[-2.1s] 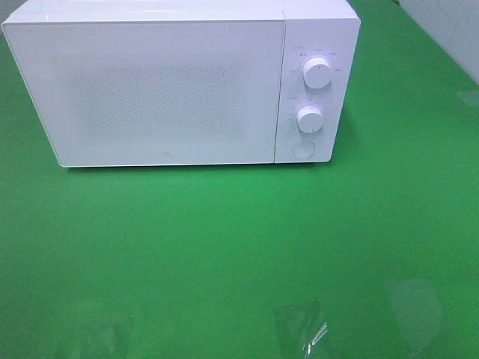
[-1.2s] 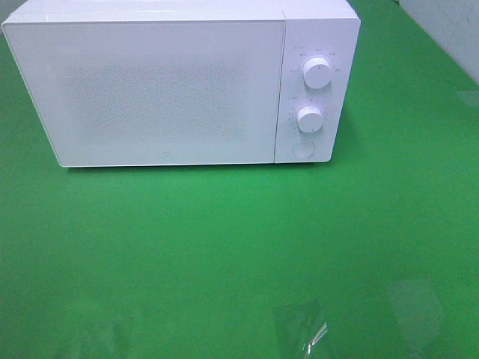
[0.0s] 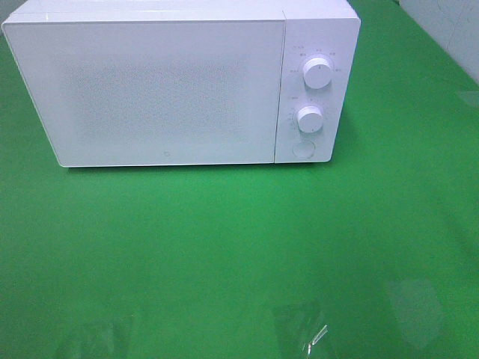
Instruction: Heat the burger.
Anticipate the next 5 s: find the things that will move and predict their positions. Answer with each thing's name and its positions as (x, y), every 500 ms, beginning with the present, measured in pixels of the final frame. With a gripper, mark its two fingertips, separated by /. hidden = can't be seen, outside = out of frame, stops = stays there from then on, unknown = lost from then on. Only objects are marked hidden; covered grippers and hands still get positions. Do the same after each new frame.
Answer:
right gripper: outside (451, 80)/(446, 93) (448, 125)/(442, 132) (399, 156)/(396, 161) (354, 160)/(353, 165) (314, 160)/(314, 166) (310, 152)/(310, 157) (308, 145)/(307, 150) (307, 145)/(306, 151) (303, 143)/(302, 148) (301, 141)/(300, 147)

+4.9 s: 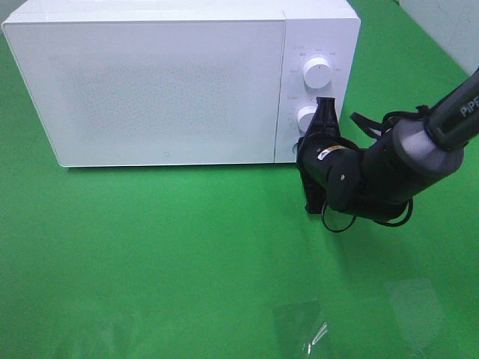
white microwave door: (155, 94) (145, 116) (119, 140) (91, 159) (85, 163) stops
right gripper: (301, 141)/(300, 147) (300, 142)/(299, 148) (299, 143)/(299, 148) (301, 143)/(300, 148) (300, 158)/(299, 163) (296, 178)/(295, 183) (293, 181)/(292, 186) (289, 179)/(290, 184) (299, 171)/(294, 175) (306, 145)/(300, 182) (292, 127)/(308, 174)

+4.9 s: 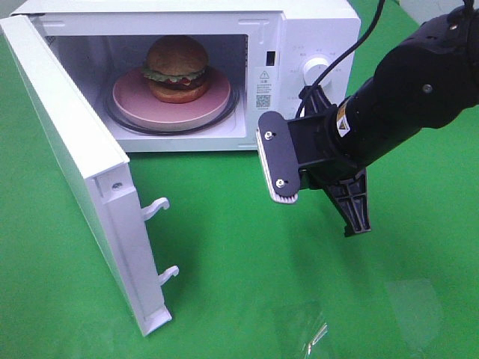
right gripper: (298, 133)/(311, 179) (277, 109)/(298, 158) (256, 90)/(277, 146) (236, 78)/(252, 140) (216, 85)/(231, 145) (198, 91)/(212, 149) (189, 92)/(202, 146) (184, 93)/(195, 144) (183, 99)/(192, 145) (184, 105)/(190, 143) (186, 115)/(189, 135)

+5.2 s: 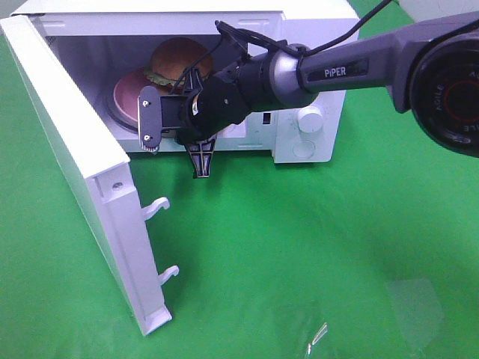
pink plate: (174, 98) (182, 100) (185, 108) (183, 120) (180, 121) (196, 134) (229, 149) (263, 156) (320, 181) (409, 173) (469, 156)
burger: (180, 72) (189, 75) (189, 80) (181, 87) (179, 89) (191, 101) (225, 111) (260, 113) (316, 130) (407, 123) (468, 108)
right gripper: (187, 120)/(189, 132) (191, 125)/(192, 133) (196, 131)/(197, 139) (207, 140)/(209, 147) (211, 144)/(213, 151) (233, 157)/(235, 164) (272, 173)/(274, 180) (310, 185)/(313, 195) (355, 227)/(364, 244) (434, 227)/(440, 248) outside

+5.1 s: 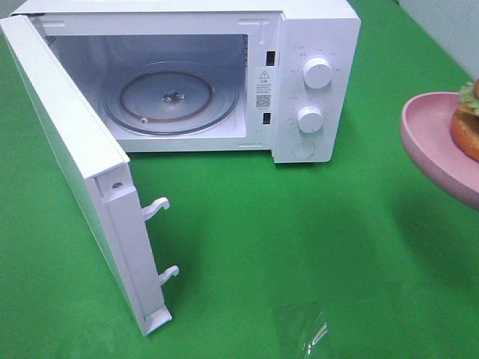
pink plate: (478, 152) hidden hidden hidden hidden (478, 247) stops
right gripper: outside outside outside outside (471, 253)/(466, 258) (460, 252)/(454, 259) (457, 224)/(434, 235) (476, 209)/(462, 227) outside outside outside

